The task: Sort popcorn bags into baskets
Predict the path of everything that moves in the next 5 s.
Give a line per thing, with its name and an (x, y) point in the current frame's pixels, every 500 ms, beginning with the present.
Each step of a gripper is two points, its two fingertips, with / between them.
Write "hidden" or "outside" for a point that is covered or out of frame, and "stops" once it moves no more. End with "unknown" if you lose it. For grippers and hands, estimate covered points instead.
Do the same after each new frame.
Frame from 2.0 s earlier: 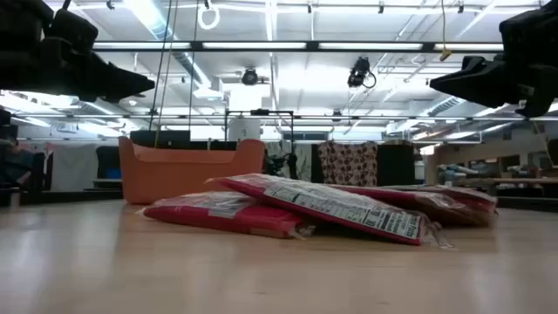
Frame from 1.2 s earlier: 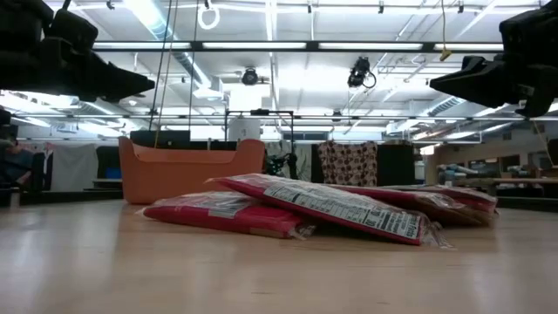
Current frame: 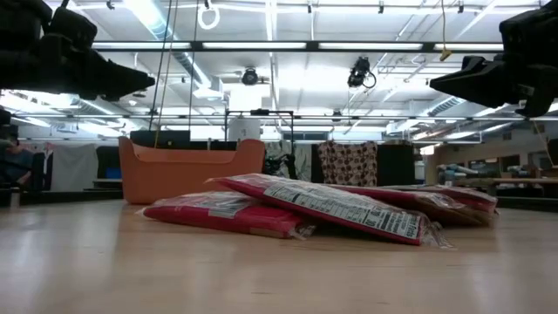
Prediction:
red popcorn bag: (326, 208) (326, 208) (326, 208) (326, 208) (326, 208) (326, 208) (326, 208) (318, 186) (306, 149) (293, 112) (257, 95)
red popcorn bag: (230, 215) (230, 215) (230, 215) (230, 215) (230, 215) (230, 215) (230, 215) (232, 216) (236, 217) (239, 219) (241, 220)
robot's left gripper: (154, 82)/(149, 78) (155, 73)/(151, 55) (147, 27)/(141, 9) (196, 2)/outside outside (295, 5)/outside (273, 111)/(266, 95) (288, 140)/(264, 159) (269, 198)/(257, 209) (248, 137)/(248, 137) (203, 51)/(203, 51)
robot's right gripper: (435, 86)/(430, 84) (435, 86)/(430, 84) (432, 57)/(429, 57) (442, 25)/(439, 35) (444, 26)/(441, 37) (438, 29)/(435, 40) (435, 24)/(432, 35) (433, 29)/(431, 41) (434, 24)/(431, 35) (434, 24)/(431, 35) (431, 28)/(429, 39)

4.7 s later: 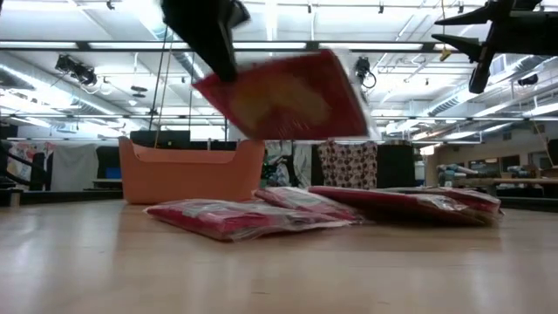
red popcorn bag: (288, 97) (237, 94) (206, 126) (193, 158) hidden hidden hidden hidden hidden hidden hidden
red popcorn bag: (400, 205) (400, 205) (400, 205) (400, 205) (400, 205) (400, 205) (400, 205) (400, 205) (400, 205) (393, 205) (380, 204)
red popcorn bag: (310, 205) (310, 205) (310, 205) (310, 205) (310, 205) (310, 205) (310, 205) (310, 205) (310, 205) (303, 205) (291, 204)
red popcorn bag: (241, 220) (241, 220) (241, 220) (241, 220) (241, 220) (241, 220) (241, 220) (241, 220) (241, 220) (234, 220) (222, 220)
red popcorn bag: (438, 201) (438, 201) (438, 201) (438, 201) (438, 201) (438, 201) (438, 201) (438, 201) (438, 201) (442, 203) (449, 205)
robot's left gripper: (233, 81)/(233, 81) (200, 52)/(200, 52) (187, 120)/(187, 120) (180, 154)/(180, 154) (179, 172)/(179, 172) (198, 146)/(199, 150) (227, 111)/(226, 112) (263, 151)/(254, 155) (342, 171)/(333, 183) (357, 189)/(346, 202) (335, 200)/(335, 200)
robot's right gripper: (433, 25)/(431, 36) (429, 31)/(427, 42) (429, 32)/(427, 44) (428, 36)/(426, 47) stops

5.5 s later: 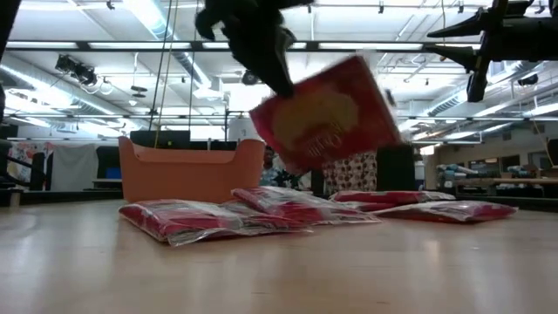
red popcorn bag: (326, 115) (253, 98) (206, 138) hidden hidden hidden hidden hidden hidden hidden hidden
red popcorn bag: (300, 206) (300, 206) (300, 206) (300, 206) (300, 206) (300, 206) (301, 206) (304, 206) (316, 195) (307, 143) (246, 108)
robot's left gripper: (290, 96)/(290, 96) (230, 73)/(230, 73) (190, 121)/(190, 121) (189, 165)/(189, 165) (197, 163)/(197, 167) (242, 113)/(236, 114) (257, 155)/(247, 162) (266, 191)/(250, 203) (263, 206)/(262, 207) (270, 120)/(270, 121) (209, 73)/(209, 73)

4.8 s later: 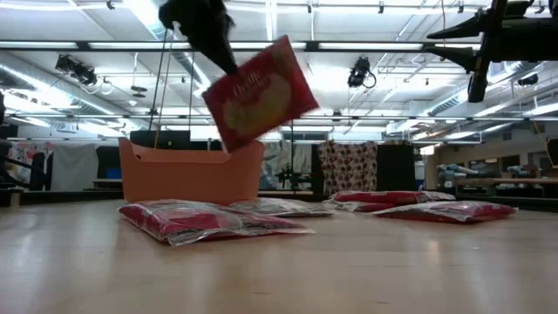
red popcorn bag: (260, 94) (225, 128) (198, 158) hidden hidden hidden hidden hidden hidden hidden hidden
red popcorn bag: (210, 222) (210, 222) (210, 222) (210, 222) (210, 222) (210, 222) (210, 222) (213, 221) (203, 181) (204, 98) (207, 131)
robot's left gripper: (237, 77)/(237, 77) (198, 92)/(198, 92) (194, 147)/(194, 147) (190, 162)/(189, 164) (213, 133)/(205, 132) (217, 156)/(193, 157) (176, 185)/(142, 196) (157, 216)/(129, 227) (158, 175)/(157, 175) (170, 76)/(170, 76) (179, 112)/(179, 112)
robot's right gripper: (426, 38)/(424, 49) (423, 44)/(422, 55) (423, 45)/(422, 56) (418, 47)/(418, 58) (415, 44)/(414, 55) (416, 39)/(414, 51) (416, 39)/(415, 50) (416, 39)/(414, 51) (416, 40)/(414, 51) (415, 42)/(414, 53) (413, 51)/(413, 61)

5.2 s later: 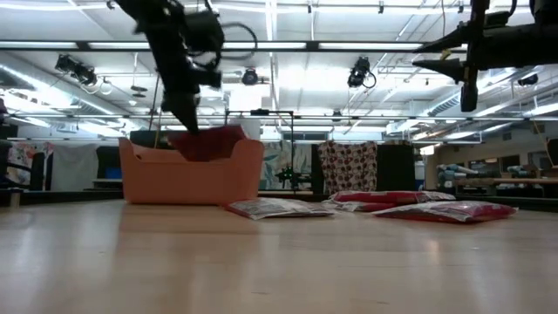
red popcorn bag: (392, 198) (392, 198) (392, 198) (392, 198) (392, 198) (392, 198) (384, 189) (321, 142) (281, 120) (240, 99) (208, 88)
robot's left gripper: (197, 133)/(197, 133) (199, 158)/(197, 161) (212, 103)/(216, 99) (226, 71)/(232, 62) (208, 36)/(212, 29) (203, 43)/(206, 37) (200, 37)/(202, 30) (194, 52)/(195, 47) (205, 23)/(205, 13) outside outside
robot's right gripper: (411, 53)/(411, 64) (411, 49)/(411, 59) (406, 84)/(409, 90) (387, 138)/(388, 142) (356, 175)/(360, 175) (371, 203)/(371, 196) (364, 184)/(364, 183) (312, 111)/(312, 111) (277, 38)/(277, 38) (242, 28)/(242, 28) (207, 60)/(208, 60)

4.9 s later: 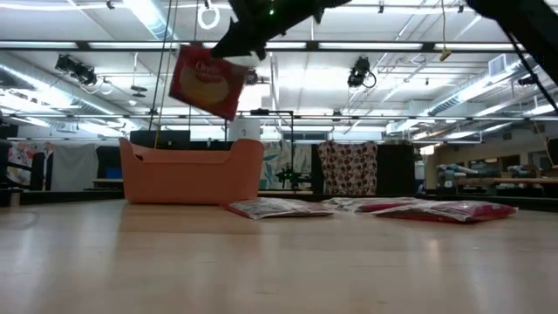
red popcorn bag: (208, 81) (207, 116) (206, 144) (206, 146) (206, 149) (206, 150) hidden hidden hidden hidden hidden
robot's left gripper: outside outside outside outside outside outside outside outside (189, 4)/outside stops
robot's right gripper: (211, 52)/(211, 52) (200, 84)/(200, 84) (210, 126)/(210, 126) (211, 103)/(211, 103) (216, 127)/(216, 127) (208, 118)/(210, 120) (257, 112)/(259, 116) (332, 156)/(333, 158) (360, 171)/(359, 171) (373, 200)/(369, 196) (379, 206)/(373, 201)

